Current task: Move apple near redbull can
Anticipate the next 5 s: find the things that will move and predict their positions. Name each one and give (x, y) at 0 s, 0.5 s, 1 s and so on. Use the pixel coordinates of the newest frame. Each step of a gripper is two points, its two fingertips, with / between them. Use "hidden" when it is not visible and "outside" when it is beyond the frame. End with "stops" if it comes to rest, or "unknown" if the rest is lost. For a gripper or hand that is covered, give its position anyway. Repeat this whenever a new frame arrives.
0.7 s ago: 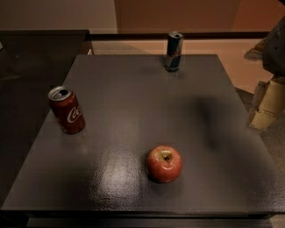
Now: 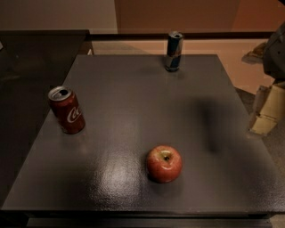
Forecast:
red apple: (164, 164) (164, 164) (164, 164) (164, 164) (164, 164) (164, 164) (165, 160) (170, 148) (179, 115) (184, 84) (183, 68)
robot gripper: (243, 59)/(250, 135) (229, 78)/(236, 157) (215, 97)/(221, 178) (197, 109)/(203, 191) (179, 122)/(185, 204) (164, 130)/(171, 203) (158, 138)/(163, 189) (160, 133)/(162, 169) (172, 103)/(169, 134) (181, 74)/(172, 99) (181, 59)/(170, 80)

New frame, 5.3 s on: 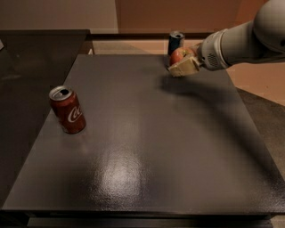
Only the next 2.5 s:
red apple: (183, 60) (182, 61) (183, 65) (184, 67) stops
robot gripper: (179, 53)/(169, 70) (179, 54)/(169, 71) (180, 58)/(171, 74) (180, 60)/(172, 75) (181, 61)/(172, 77) (181, 61)/(172, 77)

